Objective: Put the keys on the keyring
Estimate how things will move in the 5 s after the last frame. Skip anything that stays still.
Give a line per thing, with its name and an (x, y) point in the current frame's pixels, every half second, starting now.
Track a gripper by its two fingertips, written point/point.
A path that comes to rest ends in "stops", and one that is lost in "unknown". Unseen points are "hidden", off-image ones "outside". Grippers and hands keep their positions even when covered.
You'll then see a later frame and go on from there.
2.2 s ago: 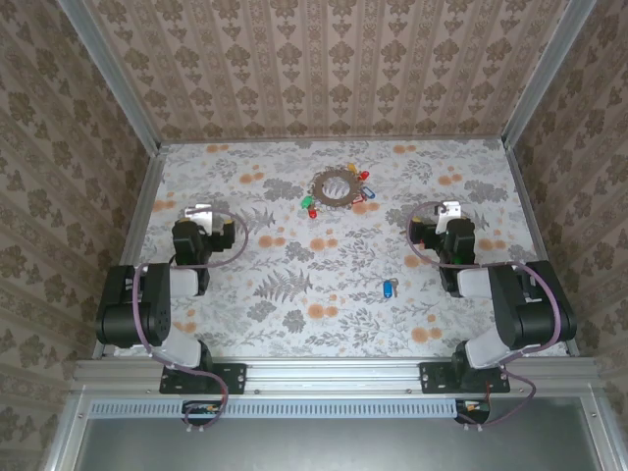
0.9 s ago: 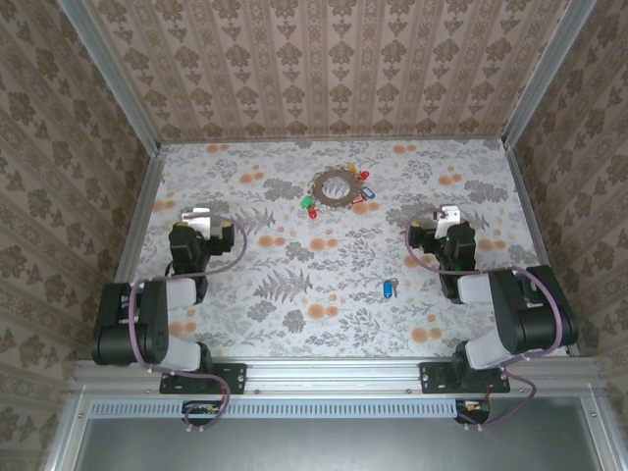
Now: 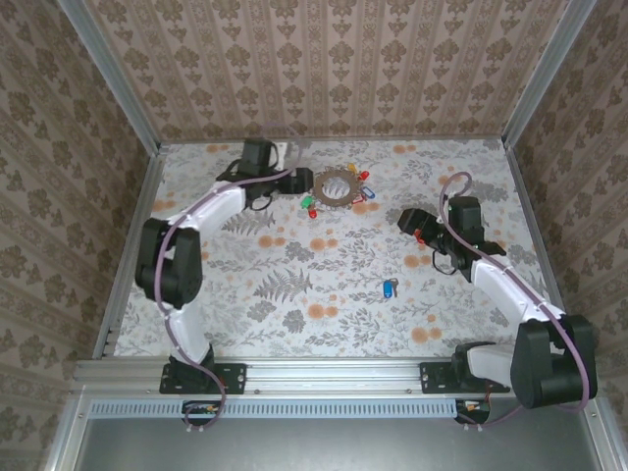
metal keyring disc with tagged keys: (336, 187) (336, 187) (335, 192) (334, 197) (317, 228) (307, 253) stops
robot's left gripper: (283, 179)/(309, 179) (327, 184)/(348, 184) (331, 188)/(352, 186) (330, 204)/(350, 202) (317, 238)/(334, 237) (309, 268)/(327, 269) (281, 243)/(300, 241) (274, 255)/(292, 252) (279, 263)/(294, 260) stops
robot's right gripper: (403, 218)/(426, 231) (390, 223)/(412, 236) (377, 224)/(399, 237) (374, 226)/(398, 238) (367, 237)/(388, 246) (360, 247)/(381, 256) (353, 253)/(371, 260) (329, 260)/(346, 265) (323, 259)/(337, 263) (322, 254)/(334, 259) (318, 249)/(326, 252)

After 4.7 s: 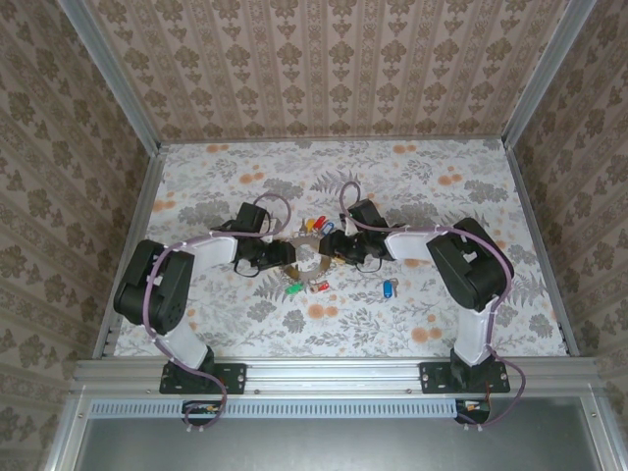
metal keyring disc with tagged keys: (306, 259) (308, 256) (312, 255) (319, 239) (325, 219) (329, 209) (330, 205) (325, 199) (314, 204) (311, 218) (311, 224)
robot's left gripper: (281, 263)/(294, 260) (281, 262)/(294, 260) (282, 258)/(298, 255) (275, 239)/(296, 232) (291, 221)/(302, 212) (306, 208)/(311, 202) (309, 201)/(309, 200) (298, 191)/(299, 191) (292, 184)/(292, 184) (292, 198)/(292, 199) (295, 202)/(296, 203)
robot's right gripper: (320, 252)/(331, 256) (323, 250)/(327, 252) (328, 250)/(329, 251) (343, 234)/(343, 234) (348, 217)/(348, 218) (352, 212)/(353, 213) (355, 208)/(356, 210) (360, 211)/(369, 217) (374, 218)/(384, 214) (360, 242)/(367, 232) (351, 252)/(355, 247)

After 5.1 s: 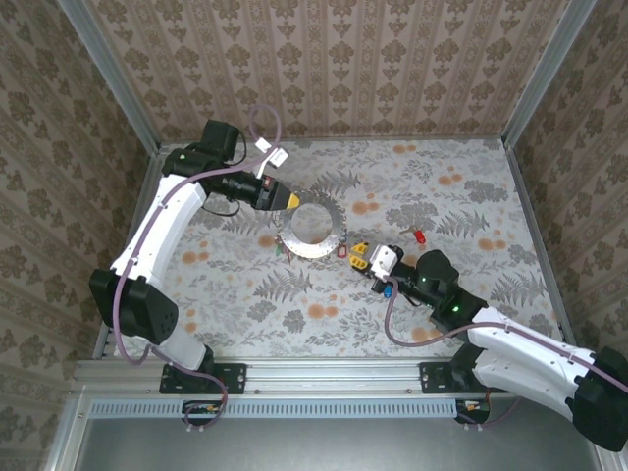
robot's left gripper: (296, 202)/(297, 203) (298, 203)/(298, 203) (298, 203)/(298, 204) (295, 212)/(296, 213) (289, 205)/(289, 206) (288, 202)/(288, 202) (287, 205)/(287, 205) stops
robot's right gripper: (349, 254)/(351, 249) (341, 257)/(344, 252) (342, 256)/(345, 251) (347, 261)/(351, 254) (341, 264)/(344, 258) (330, 258)/(333, 253) (332, 255)/(335, 249) (338, 251)/(341, 247) (331, 258)/(333, 254) (325, 251)/(327, 247) (329, 256)/(332, 250)

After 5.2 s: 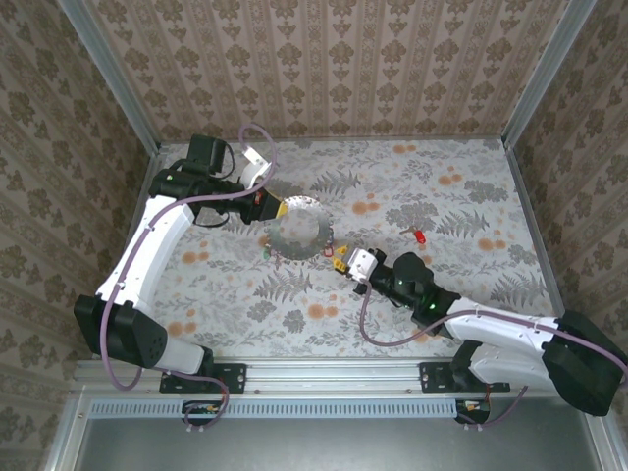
metal keyring disc with tagged keys: (299, 229) (300, 226) (300, 225) (300, 225) (300, 225) (300, 225) (299, 226) (298, 236) (297, 242) stops
robot's left gripper: (284, 207)/(285, 208) (285, 205)/(285, 205) (285, 204)/(285, 204) (285, 204)/(285, 205) (285, 203)/(286, 204) (285, 203)/(285, 204) (285, 203)/(285, 204) (285, 210)/(285, 211) (289, 218)/(290, 219) stops
robot's right gripper: (333, 257)/(336, 252) (321, 264)/(323, 258) (320, 259)/(323, 253) (321, 258)/(324, 250) (317, 254)/(321, 248) (318, 249)/(321, 244) (318, 250)/(321, 245) (349, 246)/(354, 240) (343, 263)/(346, 257) (335, 267)/(338, 262) (327, 268)/(328, 264)

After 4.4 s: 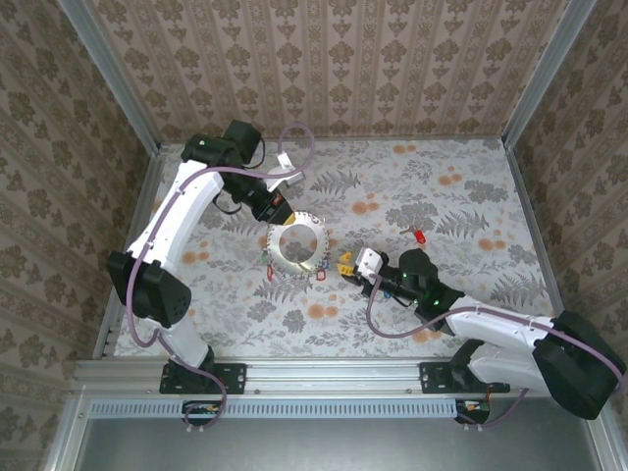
robot's right gripper: (337, 265)/(340, 260) (328, 269)/(330, 264) (325, 269)/(327, 264) (322, 273)/(324, 267) (319, 272)/(322, 265) (318, 265)/(321, 259) (319, 265)/(323, 258) stops

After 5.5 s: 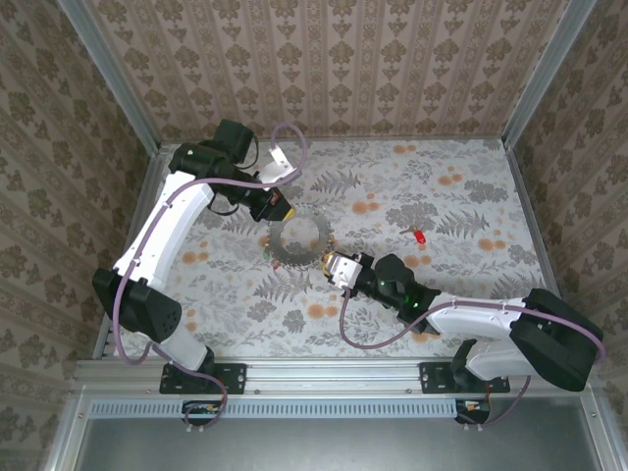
metal keyring disc with tagged keys: (299, 235) (299, 235) (298, 235) (300, 237) (306, 244) (318, 271) (318, 279) (321, 281) (329, 284) (327, 279) (331, 275)
robot's left gripper: (292, 212)/(292, 213) (291, 212)/(291, 213) (291, 213)/(291, 213) (289, 212)/(289, 213) (287, 217)/(291, 218) (282, 233)/(294, 232) (287, 232)/(294, 238) (313, 249)/(316, 258) (323, 255)/(324, 263) (326, 259)/(326, 262) (328, 258)/(328, 258)

